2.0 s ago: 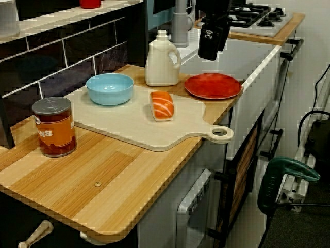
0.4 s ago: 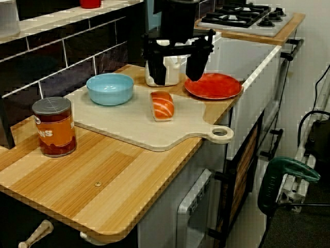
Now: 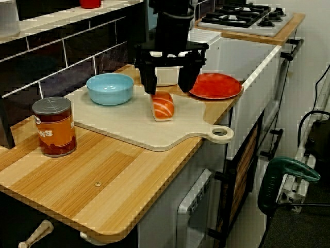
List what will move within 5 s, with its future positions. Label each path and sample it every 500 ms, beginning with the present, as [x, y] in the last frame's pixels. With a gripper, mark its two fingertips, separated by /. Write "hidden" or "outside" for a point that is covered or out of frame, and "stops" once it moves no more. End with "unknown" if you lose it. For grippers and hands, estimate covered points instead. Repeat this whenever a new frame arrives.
salmon sushi piece: [162, 106] [162, 106] [162, 106] [162, 106] [162, 106] [163, 105] [172, 97] [189, 79] [204, 73] [219, 70] [220, 76]
black robot gripper: [151, 94]/[184, 91] [150, 94]/[182, 92] [147, 99]/[180, 96] [145, 103]/[177, 100] [147, 109]/[175, 104] [150, 112]/[175, 107] [160, 103]/[184, 97] [176, 86]/[198, 79] [191, 80]/[212, 72] [206, 77]/[226, 68] [210, 82]/[228, 72]

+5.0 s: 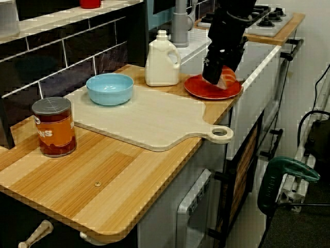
salmon sushi piece: [220, 76] [218, 82] [217, 85] stops
black robot gripper: [210, 82]/[228, 72] [206, 84]/[225, 74] [202, 84]/[219, 73] [197, 79]/[210, 66] [197, 74]/[207, 59] [207, 67]/[210, 52] [216, 60]/[214, 45] [209, 61]/[208, 46] [198, 61]/[197, 46] [180, 62]/[180, 46] [173, 63]/[174, 47]

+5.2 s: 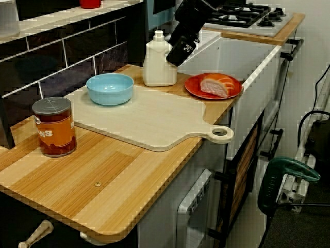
white milk jug: [160, 62] [160, 62] [159, 63] [159, 63] [158, 63] [158, 60] [159, 52] [160, 39] stops
black robot gripper: [172, 64]/[173, 48] [170, 63]/[171, 46] [168, 62]/[169, 46] [166, 63]/[168, 48] [163, 63]/[166, 49] [162, 60]/[166, 47] [163, 52]/[166, 39] [164, 40]/[168, 27] stops

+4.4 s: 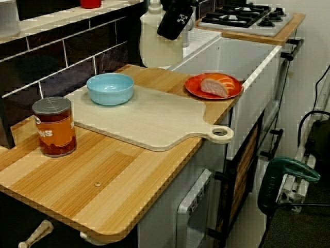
white milk jug: [161, 37] [162, 38] [164, 39] [158, 37] [146, 32] [145, 32] [144, 32] [143, 32] [150, 35] [160, 40] [165, 44]
black robot gripper: [164, 38]/[168, 25] [164, 39]/[168, 26] [164, 40]/[168, 27] [155, 37]/[159, 25] [140, 32]/[144, 20] [138, 32]/[142, 20] [136, 32]/[140, 20] [134, 33]/[138, 20] [142, 35]/[148, 23] [154, 39]/[161, 27] [160, 43]/[169, 31]

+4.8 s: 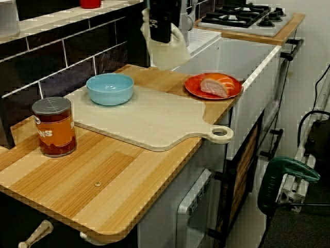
salmon sushi piece: [218, 85] [215, 86] [212, 87] [209, 88] [206, 88] stops
white milk jug: [166, 42] [164, 46] [161, 50] [159, 53] [156, 57] [156, 60] [155, 64] stops
black robot gripper: [160, 41]/[169, 29] [159, 45]/[168, 34] [157, 49]/[167, 38] [156, 53]/[165, 43] [154, 57]/[164, 48] [159, 62]/[168, 52] [163, 68]/[173, 57] [167, 74]/[177, 62] [166, 72]/[175, 60] [163, 68]/[171, 56] [163, 67]/[170, 55]

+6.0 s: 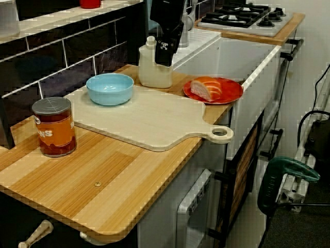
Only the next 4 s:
black robot gripper: [163, 65]/[171, 53] [163, 65]/[171, 53] [164, 65]/[172, 53] [164, 65]/[173, 52] [173, 66]/[182, 52] [183, 67]/[193, 52] [193, 69]/[205, 54] [203, 73]/[221, 60] [213, 78]/[234, 67]

